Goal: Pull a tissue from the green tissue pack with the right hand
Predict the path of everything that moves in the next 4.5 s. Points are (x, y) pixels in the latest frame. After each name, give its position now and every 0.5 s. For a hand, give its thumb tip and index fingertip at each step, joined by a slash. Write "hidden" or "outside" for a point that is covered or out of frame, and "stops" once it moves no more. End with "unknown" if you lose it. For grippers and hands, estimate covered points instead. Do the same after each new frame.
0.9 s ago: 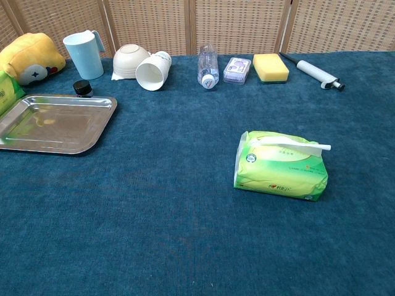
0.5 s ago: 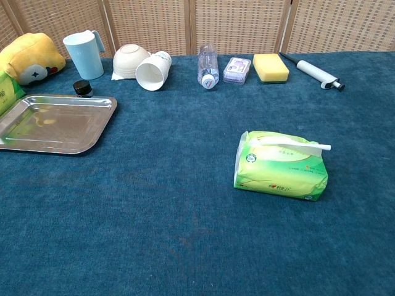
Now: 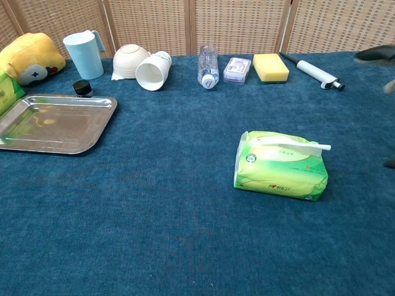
white tissue: (288, 144) (288, 144) (287, 142) (287, 132) (263, 71) (206, 82) (167, 175) (163, 175) stops
five-fingered robot hand: (384, 164)/(357, 55) (335, 163)/(312, 92) (300, 152)/(289, 123) (293, 120)/(292, 112) (296, 42)/(296, 39) (223, 54)/(226, 46) (187, 155)/(180, 133) (243, 167)/(200, 75) (364, 139)/(338, 20) outside

